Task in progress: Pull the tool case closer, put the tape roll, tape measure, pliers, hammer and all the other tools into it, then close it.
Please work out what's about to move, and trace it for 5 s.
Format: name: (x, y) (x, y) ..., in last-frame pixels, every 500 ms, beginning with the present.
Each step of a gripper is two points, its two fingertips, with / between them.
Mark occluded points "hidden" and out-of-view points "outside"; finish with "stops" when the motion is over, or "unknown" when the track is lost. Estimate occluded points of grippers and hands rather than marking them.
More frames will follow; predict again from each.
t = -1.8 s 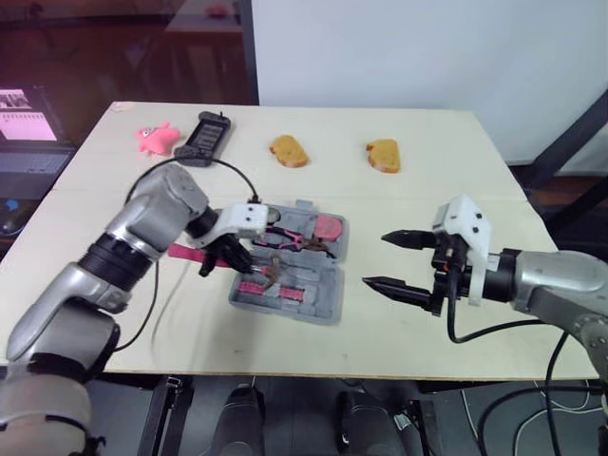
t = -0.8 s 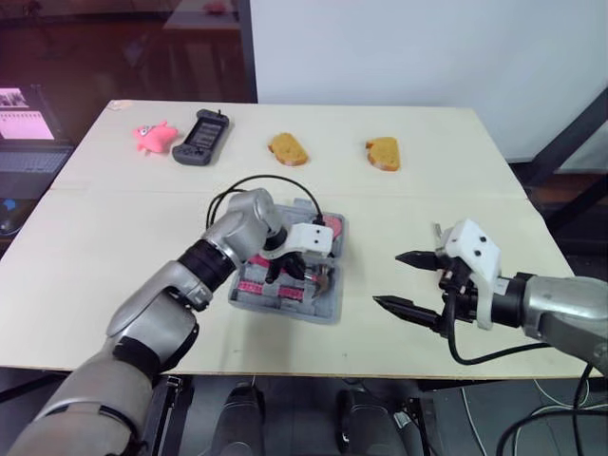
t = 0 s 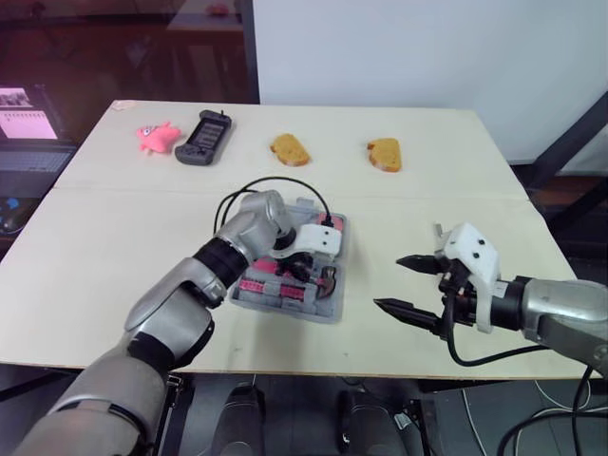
left gripper: (308, 281)/(310, 275) (297, 275)/(298, 269) (286, 269)/(287, 264) (287, 274)/(288, 269) (287, 280)/(288, 276) (272, 280)/(272, 267) (181, 280)/(159, 259) (115, 302)/(80, 286) (190, 258)/(165, 229) (239, 254)/(221, 214) (268, 263)/(253, 216)
right gripper: (373, 300)/(395, 261) (369, 300)/(388, 260) (364, 299)/(381, 258) (367, 300)/(383, 258) (370, 303)/(386, 262) (371, 305)/(387, 264) (443, 303)/(468, 273) (493, 326)/(528, 305) (465, 275)/(500, 254) (447, 261)/(468, 246) (436, 261)/(446, 253)

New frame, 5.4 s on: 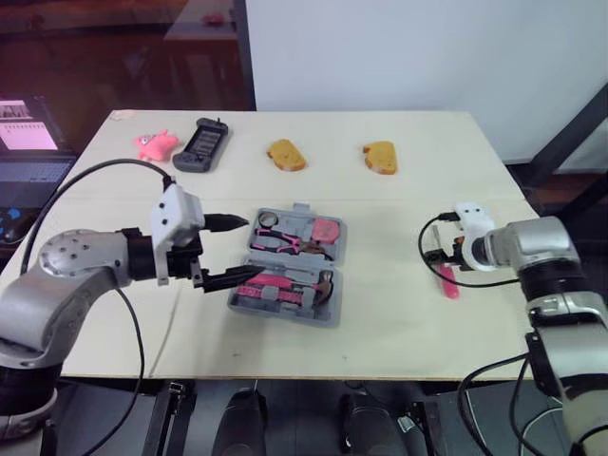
pink-handled screwdriver: (443, 269) (446, 268) (419, 281) (393, 294) (389, 294) (386, 293) (386, 293) (386, 293) (378, 285) (385, 279) (404, 283)
left gripper: (266, 268)/(250, 222) (263, 268)/(246, 223) (261, 270)/(244, 226) (258, 272)/(242, 229) (258, 274)/(242, 231) (251, 290)/(237, 246) (242, 310)/(229, 266) (240, 312)/(225, 269) (227, 308)/(209, 268) (216, 303)/(199, 264) (224, 301)/(210, 258)
right gripper: (427, 259)/(443, 253) (435, 263)/(440, 256) (409, 276)/(414, 270) (383, 290)/(389, 284) (386, 281)/(399, 270) (389, 272)/(412, 259) (367, 277)/(396, 270) (375, 282)/(391, 278) (378, 284)/(383, 278) (384, 282)/(390, 276) (395, 286)/(406, 279)

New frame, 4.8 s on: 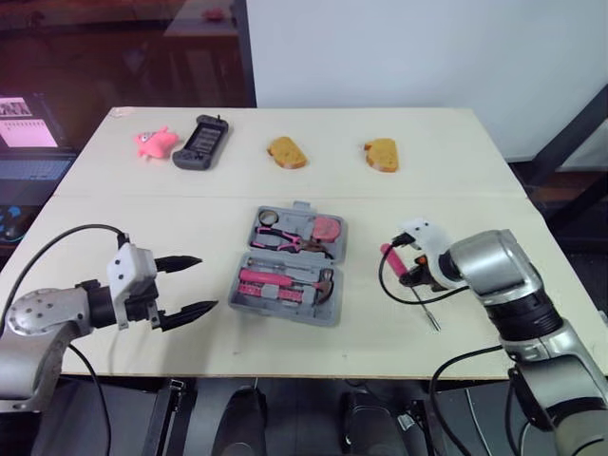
pink-handled screwdriver: (407, 280) (400, 288) (401, 288) (401, 288) (398, 280) (364, 259) (302, 297) (284, 299) (272, 301) stops
left gripper: (219, 302)/(203, 260) (232, 299)/(219, 256) (235, 300)/(224, 256) (237, 300)/(227, 256) (233, 301)/(222, 258) (211, 310)/(198, 268) (187, 330)/(172, 286) (184, 344)/(167, 299) (184, 351)/(165, 307) (187, 349)/(168, 306) (188, 341)/(170, 299)
right gripper: (401, 282)/(409, 276) (387, 292)/(403, 283) (387, 289)/(408, 275) (389, 290)/(408, 275) (392, 282)/(399, 276) (358, 262)/(363, 255) (299, 301)/(302, 293) (283, 304)/(286, 296) (270, 306)/(273, 298) (250, 310)/(259, 291) (245, 304)/(252, 286)

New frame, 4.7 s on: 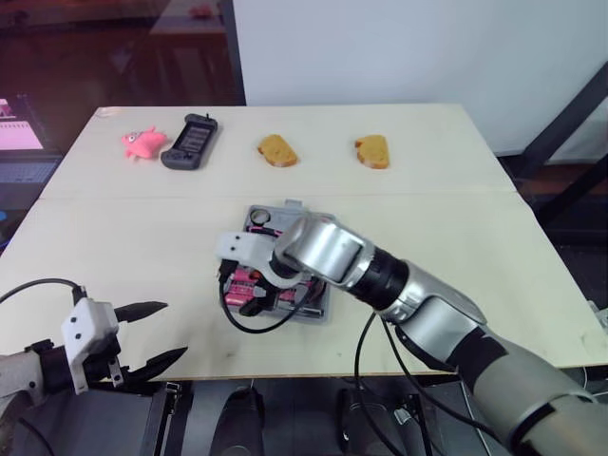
pink-handled hammer: (285, 284) (285, 284) (285, 284) (285, 284) (285, 284) (285, 284) (285, 284) (290, 285) (294, 291) (294, 301) (292, 311)
pink-handled screwdriver: (273, 304) (273, 304) (273, 304) (273, 304) (273, 304) (273, 304) (273, 304) (280, 308) (288, 318) (288, 329) (287, 341)
grey tool case: (290, 267) (290, 267) (290, 267) (290, 267) (290, 267) (290, 267) (290, 267) (294, 268) (299, 274) (298, 283) (295, 292)
left gripper: (188, 347)/(169, 304) (188, 338)/(170, 295) (183, 329)/(167, 286) (178, 307)/(160, 268) (185, 275)/(165, 245) (211, 266)/(207, 251) (232, 256)/(230, 253) (249, 256)/(248, 253) (257, 263)/(256, 260) (254, 274)/(253, 271) (250, 284)/(249, 283)
right gripper: (240, 313)/(252, 287) (247, 298)/(252, 286) (253, 294)/(253, 289) (260, 283)/(262, 278) (289, 252)/(291, 249) (351, 263)/(353, 260) (348, 266)/(349, 264) (340, 265)/(342, 262) (337, 269)/(339, 266) (337, 276)/(339, 273) (335, 283)/(337, 281)

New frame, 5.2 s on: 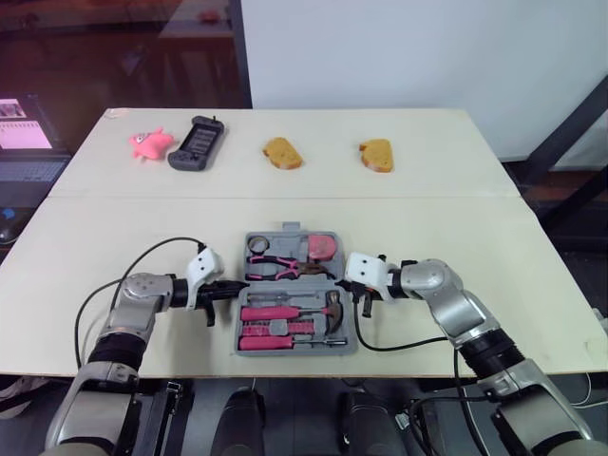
pink-handled hammer: (292, 313) (283, 315) (278, 319) (279, 326) stops
pink-handled screwdriver: (287, 343) (276, 345) (271, 351) (273, 359) stops
grey tool case: (295, 294) (286, 296) (281, 300) (282, 308) (283, 312) (283, 312) (283, 312) (283, 312) (280, 312) (278, 308) (277, 307)
left gripper: (250, 286)/(249, 284) (242, 287)/(241, 284) (237, 291)/(236, 289) (236, 299)/(235, 297) (237, 302)/(236, 299) (238, 300)/(237, 298) (235, 326)/(234, 322) (276, 351)/(275, 347) (274, 349)/(273, 345) (272, 349)/(271, 344) (249, 327)/(248, 323)
right gripper: (334, 284)/(336, 282) (327, 288)/(329, 285) (322, 291)/(324, 288) (323, 295)/(325, 293) (324, 299)/(326, 296) (334, 300)/(336, 297) (336, 283)/(350, 256) (327, 275)/(346, 263) (308, 261)/(319, 256) (291, 252)/(301, 249) (295, 253)/(301, 240)

